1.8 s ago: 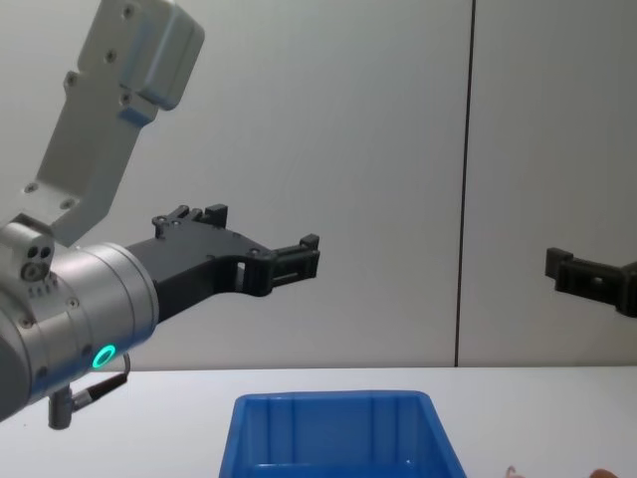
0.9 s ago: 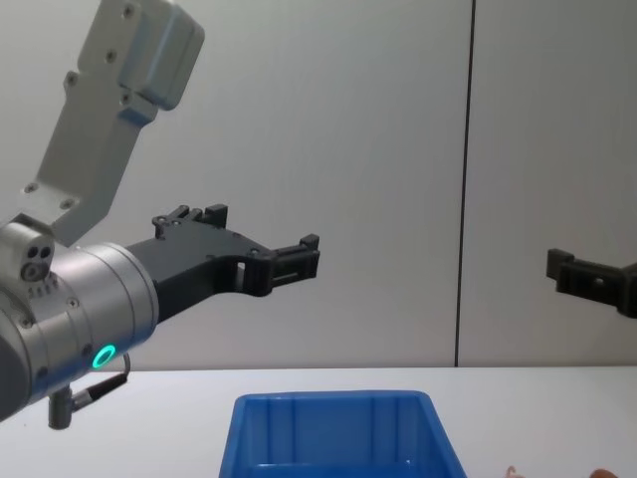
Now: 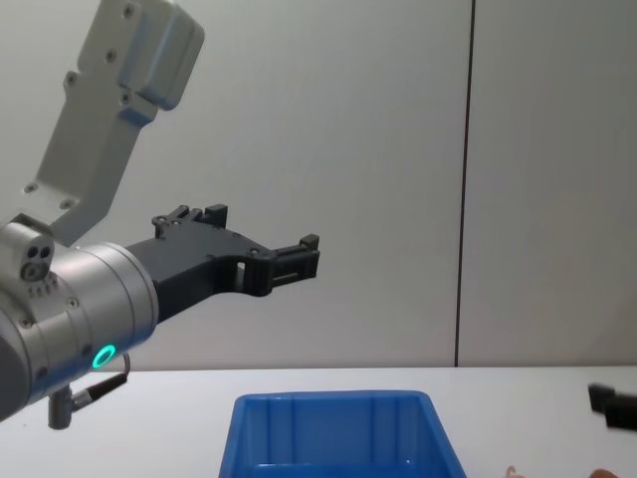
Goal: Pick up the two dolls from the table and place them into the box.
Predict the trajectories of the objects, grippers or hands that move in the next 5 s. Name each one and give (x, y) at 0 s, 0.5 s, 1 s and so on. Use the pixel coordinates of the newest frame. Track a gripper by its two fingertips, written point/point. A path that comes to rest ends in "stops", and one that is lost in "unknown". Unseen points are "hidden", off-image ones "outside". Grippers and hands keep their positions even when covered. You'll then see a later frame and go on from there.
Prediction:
brown toy lion: (603, 475) (603, 475) (603, 475) (602, 475) (604, 464) (555, 422) (467, 367) (414, 335) hidden hidden hidden
robot's right gripper: (593, 401)/outside outside outside outside outside (564, 421)/(597, 402) (460, 347)/(491, 328) (365, 366)/(408, 340) (375, 368)/(442, 330) (459, 389)/(525, 351) (519, 470)/(584, 426)

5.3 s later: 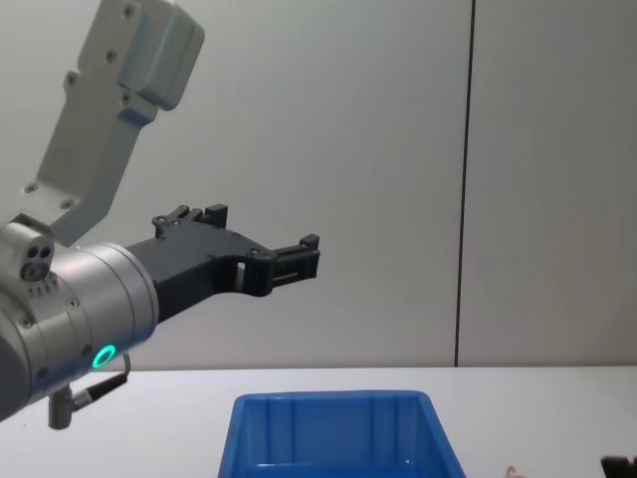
pink toy pig: (515, 475) (511, 474) (508, 474) (502, 460) (485, 397) (416, 357) (361, 473) stops
robot's left gripper: (219, 207)/(305, 238) (219, 207)/(305, 238) (219, 207)/(305, 238) (219, 207)/(305, 238) (219, 207)/(305, 238) (219, 207)/(305, 238) (219, 207)/(305, 238) (219, 207)/(305, 238) (220, 207)/(305, 238) (198, 220)/(283, 252) (110, 292)/(201, 326)
robot's right gripper: outside/(603, 474) outside outside outside (495, 434)/(519, 420) (408, 344)/(431, 328) (350, 361)/(396, 326) (384, 345)/(449, 301) (469, 345)/(531, 305) (507, 352)/(569, 314) (518, 354)/(579, 316)

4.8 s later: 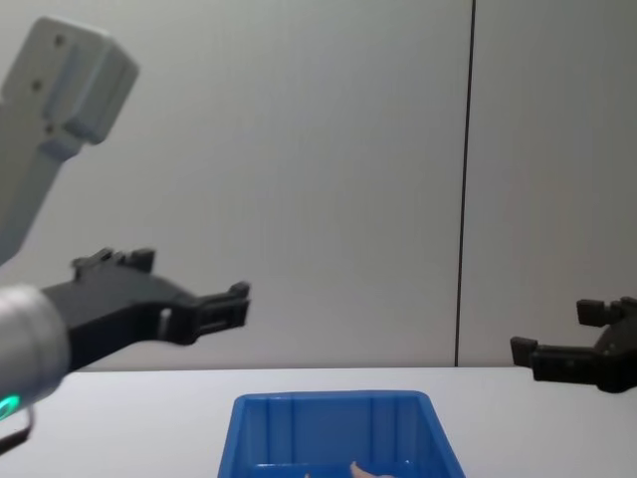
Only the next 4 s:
blue rounded toy: hidden hidden hidden hidden hidden hidden (142, 470) (237, 365) (273, 476)
robot's left gripper: (145, 253)/(233, 287) (79, 357)/(170, 392) (73, 443)/outside outside outside outside (130, 465)/outside (226, 355)/(257, 372) (291, 296)/(358, 331)

